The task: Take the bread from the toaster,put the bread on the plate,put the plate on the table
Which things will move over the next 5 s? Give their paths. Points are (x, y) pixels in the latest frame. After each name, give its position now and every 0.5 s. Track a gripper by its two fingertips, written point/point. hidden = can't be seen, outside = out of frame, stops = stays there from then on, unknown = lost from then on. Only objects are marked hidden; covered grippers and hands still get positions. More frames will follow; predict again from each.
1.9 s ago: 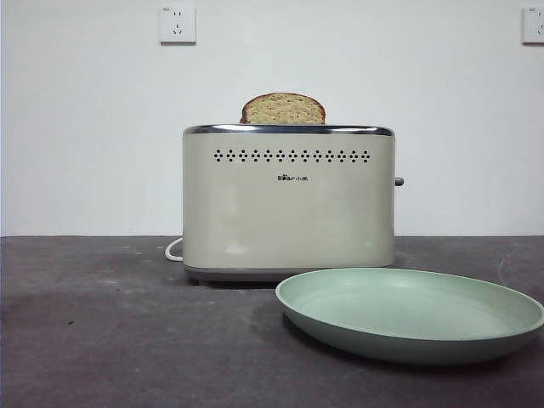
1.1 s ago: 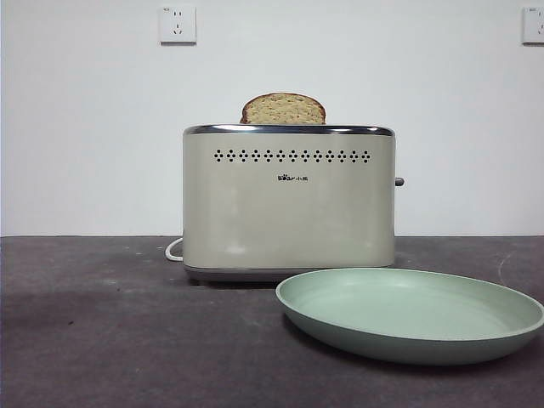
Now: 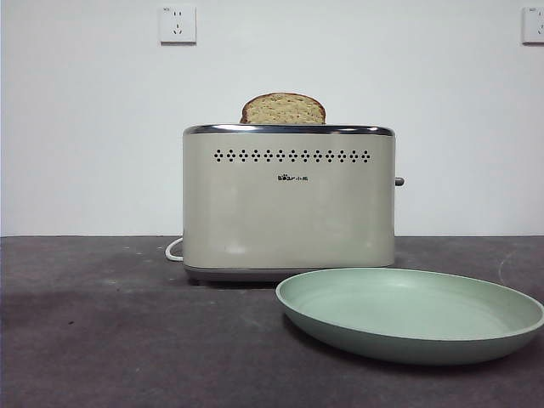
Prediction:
slice of bread: (283, 143) (283, 143) (283, 143) (283, 143) (283, 143) (283, 135) (280, 55) hidden hidden (80, 0) (65, 4)
left gripper: outside outside (245, 15)/(209, 50) (268, 60)/(232, 83) (285, 102)/(254, 112) (280, 112)/(266, 112) outside outside outside outside outside
right gripper: outside outside outside outside outside outside outside outside outside (473, 90)/(542, 122) (454, 219)/(528, 253)

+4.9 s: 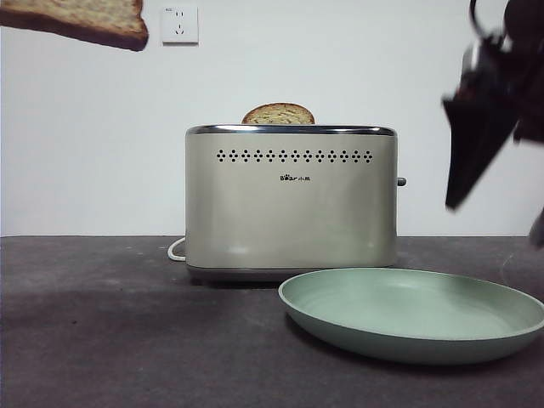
slice of bread: (64, 5) (69, 2) (72, 0) hidden (212, 30) (205, 66) (186, 63) (195, 125) (225, 243) (243, 311) (241, 314)
light green plate: (411, 315) (402, 317) (387, 265) (340, 131) (251, 67) (224, 88) (227, 83) (221, 139) (239, 248) (254, 315) (251, 320)
left gripper: outside outside outside outside outside (212, 10)/(153, 75) (190, 6)/(129, 63) outside outside outside outside
right gripper: (450, 208)/(534, 246) (469, 263)/(506, 281) (475, 246)/(482, 251) (447, 119)/(455, 124) (390, 65)/(398, 71) (364, 61)/(373, 67) (371, 56)/(380, 62) (358, 107)/(366, 112) (356, 208)/(362, 212) (353, 271)/(368, 279) (338, 220)/(384, 244)

